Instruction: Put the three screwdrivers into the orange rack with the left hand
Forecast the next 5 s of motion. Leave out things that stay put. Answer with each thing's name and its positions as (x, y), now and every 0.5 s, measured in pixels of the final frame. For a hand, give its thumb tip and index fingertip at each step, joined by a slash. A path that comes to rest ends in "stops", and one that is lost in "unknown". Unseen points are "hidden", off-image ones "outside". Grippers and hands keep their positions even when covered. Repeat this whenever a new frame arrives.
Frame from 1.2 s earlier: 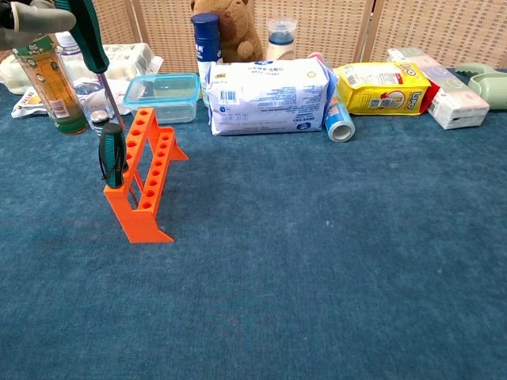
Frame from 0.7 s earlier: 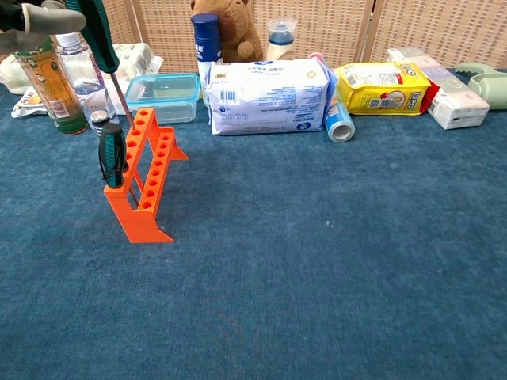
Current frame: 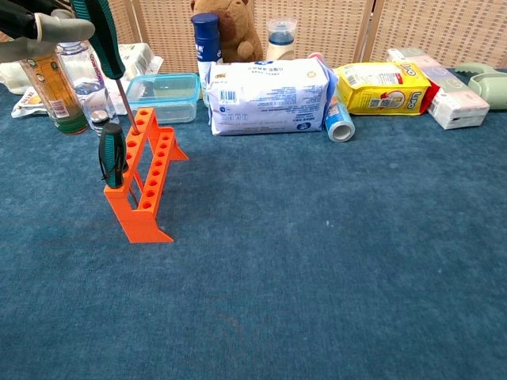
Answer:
large green and black screwdriver: (109, 51) (105, 57) (109, 71) (111, 84) (109, 93) (116, 107) (120, 107) (132, 105) (150, 109) stops
orange rack: (145, 178) (145, 178) (145, 178) (144, 178) (137, 178) (134, 178) (132, 178) (137, 178) (145, 177) stops
small green and black screwdriver: (115, 162) (114, 162) (114, 162) (110, 162) (92, 162) (64, 166) (61, 167) (73, 165) (100, 163) (116, 161) (116, 161)
black screwdriver with silver cap: (114, 148) (113, 148) (113, 148) (110, 148) (98, 148) (88, 150) (83, 150) (95, 147) (113, 146) stops
left robot hand: (92, 29)/(78, 0) (89, 36)/(74, 0) (97, 56)/(82, 20) (100, 71)/(85, 35) (95, 73)/(87, 40) (100, 63)/(116, 42) (121, 63)/(137, 41) (143, 60)/(157, 39) (164, 58)/(177, 33) (83, 8)/(107, 0) (151, 13)/(147, 0)

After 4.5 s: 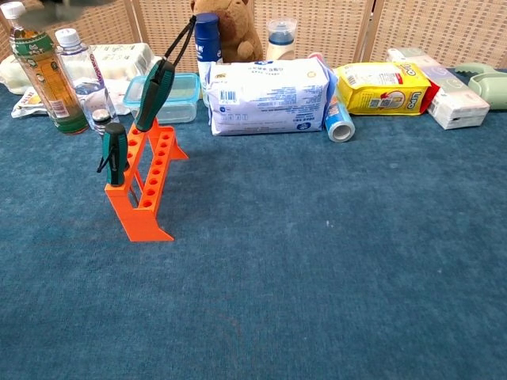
large green and black screwdriver: (151, 109) (151, 109) (151, 109) (150, 109) (149, 109) (148, 110) (150, 111) (146, 110) (136, 108) (125, 108) (127, 108)
left robot hand: (83, 8)/(107, 0) (151, 13)/(147, 0) outside outside (253, 49)/(227, 21) (217, 47)/(196, 17) (220, 48)/(209, 13) (179, 34)/(167, 2) (137, 8)/(124, 0) outside outside

